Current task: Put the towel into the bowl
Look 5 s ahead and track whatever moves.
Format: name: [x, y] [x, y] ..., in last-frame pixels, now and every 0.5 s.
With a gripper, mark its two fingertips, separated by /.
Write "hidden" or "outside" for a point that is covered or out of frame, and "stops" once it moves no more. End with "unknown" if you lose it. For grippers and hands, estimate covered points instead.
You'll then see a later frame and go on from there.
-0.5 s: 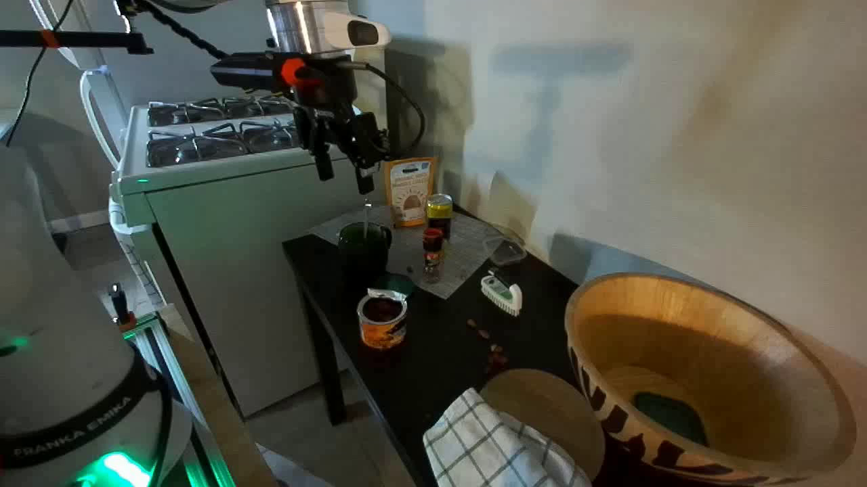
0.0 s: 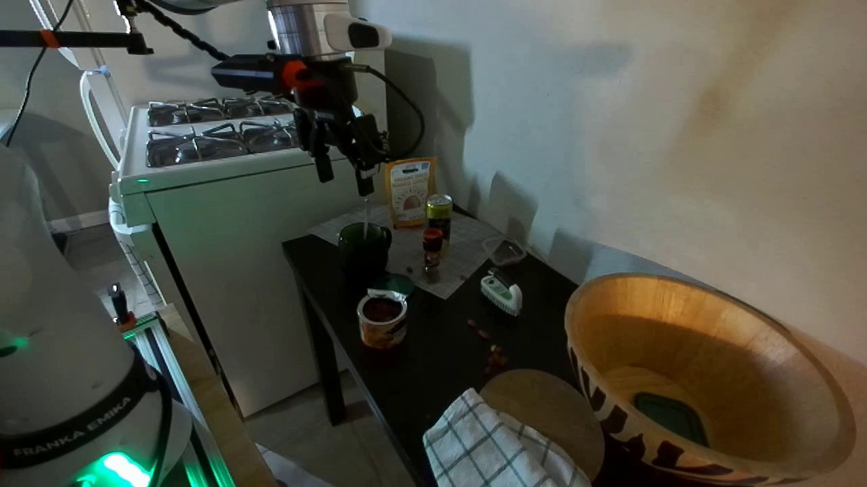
gripper: [368, 194]/[330, 182] [371, 195]/[333, 183] [425, 261]/[386, 240] [416, 427]/[388, 371] [419, 450]/[393, 388] outside/[476, 473] outside outside outside outside [514, 476]/[513, 472]

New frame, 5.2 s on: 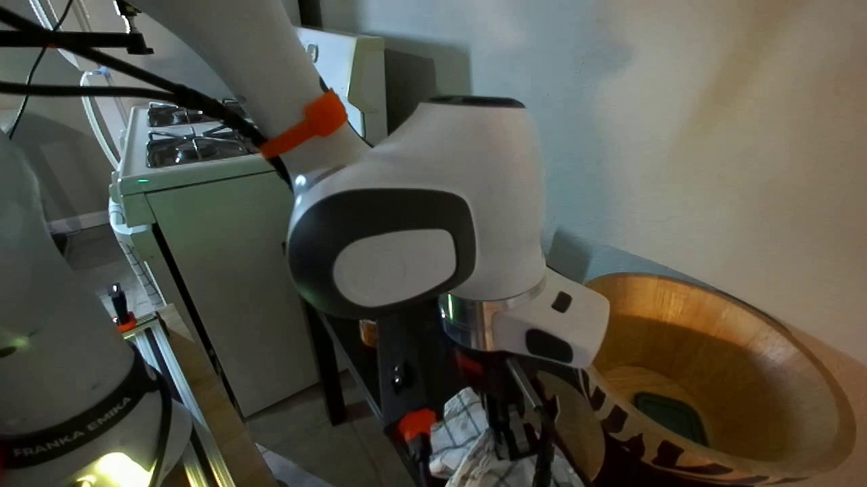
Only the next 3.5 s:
white checkered towel: [499, 457] [515, 392] [531, 327] [557, 269] [730, 301] [731, 334] [705, 366] [681, 396]
gripper: [506, 453]/[504, 449] [516, 352]/[513, 349] [507, 195]/[503, 192] [581, 167]/[577, 164] [786, 172]/[780, 168] [864, 180]/[859, 176] [775, 282]/[768, 274] [796, 326]/[746, 276]

